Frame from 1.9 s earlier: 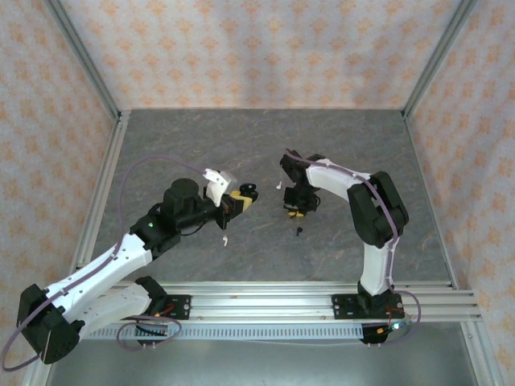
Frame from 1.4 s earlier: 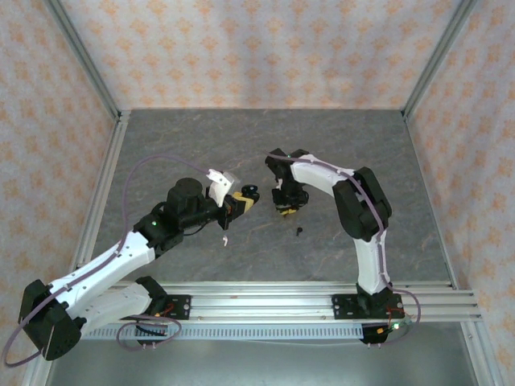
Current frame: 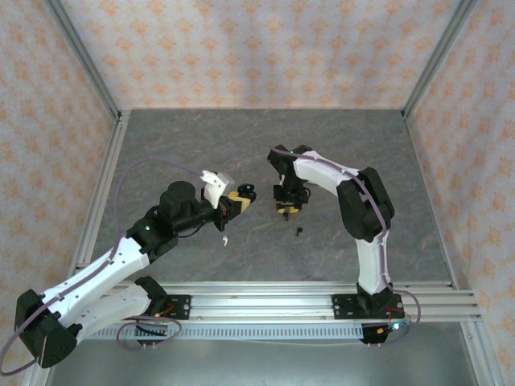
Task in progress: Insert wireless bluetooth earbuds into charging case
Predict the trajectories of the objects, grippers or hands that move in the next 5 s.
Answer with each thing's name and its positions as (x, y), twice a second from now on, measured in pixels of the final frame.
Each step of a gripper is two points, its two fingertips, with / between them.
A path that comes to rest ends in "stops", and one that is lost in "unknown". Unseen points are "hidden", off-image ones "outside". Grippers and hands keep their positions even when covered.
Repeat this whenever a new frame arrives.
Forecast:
black charging case: (246, 192) (246, 192) (248, 194) (249, 195) (249, 195) (249, 193) (250, 182) (253, 166) (261, 159) (266, 160) (268, 162)
robot's left gripper: (245, 198)/(245, 199) (245, 198)/(246, 199) (246, 200)/(247, 200) (247, 200)/(248, 201) (248, 201)/(248, 202) (248, 201)/(248, 202) (248, 188)/(249, 189) (252, 169)/(253, 170) (259, 163)/(260, 165) (268, 165)/(269, 166) (270, 168)/(271, 169)
robot's right gripper: (280, 213)/(288, 212) (281, 217)/(288, 216) (281, 217)/(289, 216) (282, 218)/(288, 217) (282, 219)/(287, 217) (286, 219)/(289, 218) (289, 190)/(292, 189) (293, 148)/(296, 148) (274, 148)/(277, 146) (264, 154)/(266, 152) (266, 158)/(267, 156)

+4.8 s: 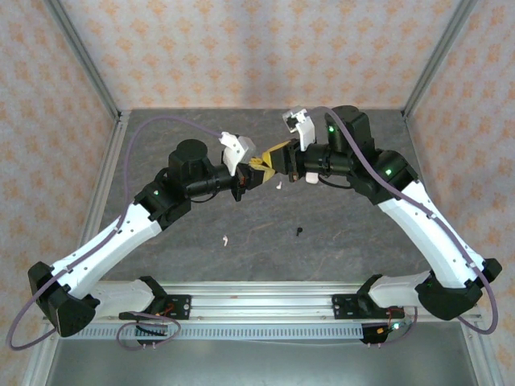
black charging case: (268, 162) (269, 163) (270, 166) (270, 168) (268, 170) (266, 172) (264, 170) (264, 170) (262, 169) (258, 167) (237, 183)
black earbud: hidden hidden hidden hidden hidden hidden hidden hidden hidden (261, 170) (240, 185)
robot's left gripper: (269, 167)/(270, 168) (271, 168)/(271, 169) (271, 169)/(272, 170) (271, 171)/(272, 172) (268, 173)/(269, 174) (266, 176)/(267, 177) (265, 175)/(266, 176) (265, 174)/(266, 175) (264, 173)/(265, 174) (256, 173)/(257, 174) (235, 189)/(236, 190)
robot's right gripper: (265, 158)/(266, 156) (267, 158)/(269, 156) (267, 161)/(268, 158) (266, 163)/(267, 162) (265, 163)/(265, 162) (263, 166)/(263, 165) (263, 170)/(263, 170) (259, 172)/(263, 167) (257, 166)/(266, 156) (279, 145)/(292, 140) (304, 208)/(314, 210)

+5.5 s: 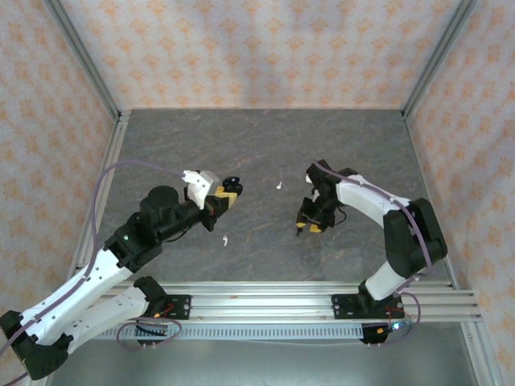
black charging case: (232, 187) (229, 190) (234, 191) (236, 191) (237, 191) (235, 190) (239, 186) (250, 172) (260, 161) (264, 162) (265, 164)
black earbud: (235, 188) (233, 191) (237, 193) (239, 193) (240, 193) (238, 192) (242, 188) (253, 174) (263, 163) (267, 165) hidden
black earbud: (299, 231) (299, 231) (299, 231) (299, 231) (299, 231) (299, 229) (297, 214) hidden hidden hidden hidden
robot's left gripper: (230, 192)/(231, 193) (228, 195)/(229, 196) (232, 196)/(233, 197) (234, 197)/(235, 198) (234, 196)/(235, 197) (232, 195)/(233, 196) (235, 192)/(236, 192) (247, 175)/(248, 176) (260, 167)/(261, 168) stops
robot's right gripper: (298, 227)/(308, 229) (295, 230)/(303, 231) (294, 228)/(301, 229) (295, 230)/(302, 231) (295, 232)/(302, 232) (297, 231)/(300, 231) (297, 196)/(299, 196) (300, 157)/(301, 157) (279, 153)/(279, 153) (272, 157)/(272, 156) (271, 159)/(271, 159)

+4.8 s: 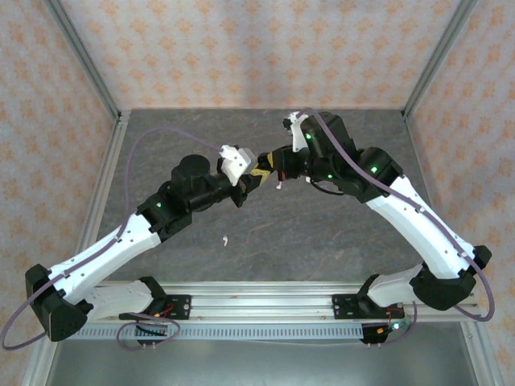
black charging case: (265, 163) (266, 164) (266, 166) (266, 165) (266, 166) (267, 172) (265, 172) (253, 170) (248, 181) stops
robot's left gripper: (263, 168)/(264, 169) (264, 169)/(265, 170) (264, 171)/(265, 172) (264, 170)/(264, 171) (264, 171)/(265, 172) (262, 176)/(263, 178) (264, 178)/(265, 179) (248, 169)/(249, 169) (246, 185)/(247, 185) (247, 184)/(257, 184) (239, 179)/(253, 181)
robot's right gripper: (271, 159)/(271, 159) (271, 161)/(271, 161) (268, 166)/(270, 165) (266, 167)/(276, 163) (271, 146)/(284, 142) (261, 158)/(264, 157) (271, 168)/(274, 166) (287, 160)/(299, 156) (311, 168)/(328, 170) (306, 170)/(325, 173) (299, 178)/(317, 179)

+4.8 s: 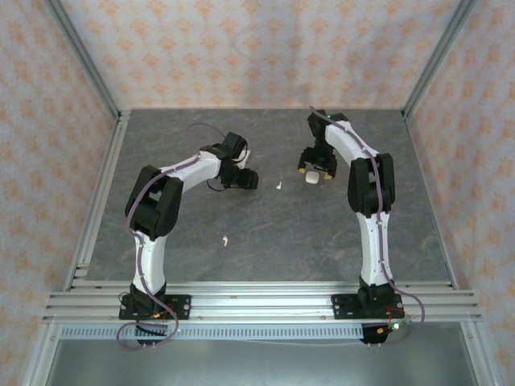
white charging case: (312, 177) (313, 180) (309, 191) (285, 228) (282, 233) (282, 233) (282, 233) (286, 238) stops
robot's left gripper: (241, 184)/(254, 186) (237, 178)/(251, 180) (230, 181)/(245, 183) (222, 196)/(236, 197) (218, 205)/(232, 210) (263, 224)/(269, 239) (281, 226)/(282, 242) (282, 233)/(282, 246) (285, 234)/(285, 249) (288, 233)/(288, 248) (289, 235)/(289, 246)
robot's right gripper: (302, 174)/(322, 176) (300, 182)/(314, 183) (306, 193)/(317, 191) (282, 235)/(290, 228) (277, 234)/(290, 223) (298, 222)/(315, 222) (308, 222)/(325, 226) (309, 221)/(327, 226) (311, 220)/(328, 226) (319, 224)/(335, 232) (317, 223)/(333, 231)

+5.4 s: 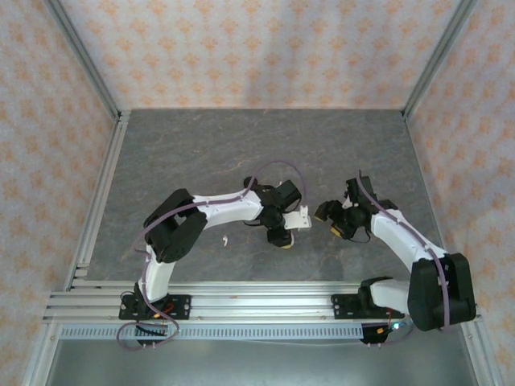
white charging case: (287, 238) (285, 211) (285, 201) (284, 200) (282, 199) (282, 203) (283, 226) (285, 231) (285, 232) hidden hidden
robot's left gripper: (287, 235)/(288, 243) (283, 202)/(286, 210) (282, 195)/(285, 203) (281, 193)/(285, 200) (279, 192)/(283, 200) (279, 198)/(283, 205) (281, 221)/(285, 227) (275, 219)/(286, 231) (278, 211)/(290, 225) (281, 224)/(292, 239) (279, 226)/(289, 240)
robot's right gripper: (315, 218)/(330, 227) (307, 194)/(317, 200) (290, 197)/(299, 200) (284, 198)/(290, 201) (283, 198)/(288, 200) (284, 204)/(287, 205) (284, 224)/(288, 226) (285, 228)/(290, 230) (290, 223)/(298, 227) (297, 225)/(306, 229) (302, 224)/(311, 228)

